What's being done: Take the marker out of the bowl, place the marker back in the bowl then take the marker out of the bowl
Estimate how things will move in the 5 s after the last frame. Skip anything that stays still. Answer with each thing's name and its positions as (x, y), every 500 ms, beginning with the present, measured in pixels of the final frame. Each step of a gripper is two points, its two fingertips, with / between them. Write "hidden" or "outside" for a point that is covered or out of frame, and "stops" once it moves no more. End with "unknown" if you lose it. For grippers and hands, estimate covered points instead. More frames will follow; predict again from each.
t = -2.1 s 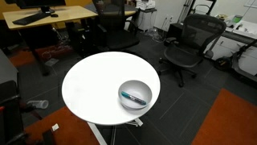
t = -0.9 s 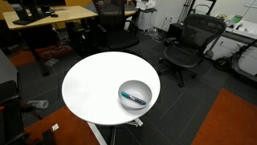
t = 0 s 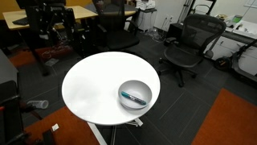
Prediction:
gripper: (52, 46)/(71, 39) (70, 59)/(90, 51) (90, 68)/(109, 59) (104, 74)/(120, 66) (106, 75)/(122, 67) (111, 80)/(128, 72) (119, 83)/(135, 74) (125, 87)/(139, 78) (130, 91)/(142, 82) (131, 95)/(143, 87) (132, 98)/(143, 90)

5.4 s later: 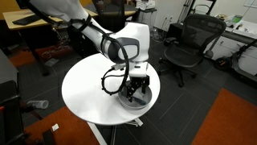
teal marker: (134, 98) (134, 98) (135, 98) (138, 95) (139, 84) (133, 65) (125, 44) (110, 37) (104, 40) (105, 48) (107, 55)
gripper: (131, 101)/(143, 93) (133, 103)/(140, 98) (136, 102)/(138, 100) (139, 98)/(142, 97) (141, 91)/(144, 89) (139, 68)/(141, 66) (129, 46)/(130, 43) (113, 39)/(114, 37) (107, 40)/(108, 38) (109, 51)/(109, 49) (110, 57)/(111, 55)

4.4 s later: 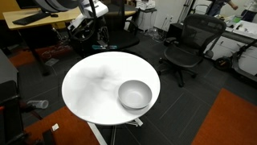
teal marker: (104, 47) (106, 53) (106, 59) (106, 62) (106, 63) (108, 62) (109, 59) stops
gripper: (109, 49)/(109, 47) (110, 56)/(111, 54) (110, 60)/(110, 59) (108, 64)/(108, 63) (110, 66)/(110, 61) (115, 64)/(116, 56) (119, 57)/(118, 48) (119, 54)/(118, 45) (115, 49)/(114, 41) (103, 45)/(102, 37) (98, 40)/(98, 34)

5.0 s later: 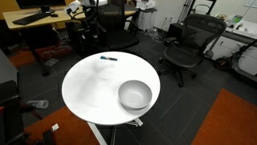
gripper: (98, 40)/(98, 34) (95, 40)/(97, 34) (95, 41)/(98, 35) (95, 43)/(98, 37) (98, 48)/(101, 41) (100, 50)/(103, 44) (103, 53)/(105, 46) (104, 55)/(107, 49) (105, 57)/(107, 51) (105, 59)/(108, 53) (106, 61)/(109, 56)

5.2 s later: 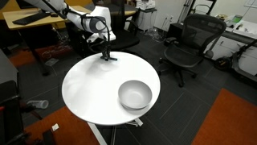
teal marker: (109, 58) (112, 57) (115, 56) (118, 56) (120, 59) (124, 69) (127, 77) (130, 84) (133, 91) (135, 97) (135, 97)
gripper: (107, 60)/(109, 57) (108, 59)/(109, 58) (113, 58)/(114, 57) (117, 56)/(118, 55) (119, 60)/(120, 59) (122, 70)/(123, 68) (125, 79)/(127, 77) (128, 84)/(129, 82) (130, 88)/(132, 84) (127, 89)/(134, 79) (127, 83)/(136, 72)

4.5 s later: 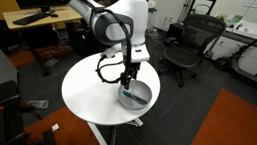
gripper: (127, 89)/(134, 79) (127, 84)/(136, 72) (122, 76)/(131, 63) (117, 73)/(124, 58) (117, 75)/(124, 61) (122, 81)/(129, 68) (126, 87)/(132, 73) (128, 88)/(134, 75) (128, 92)/(134, 80) (131, 96)/(137, 83) (134, 99)/(140, 86)

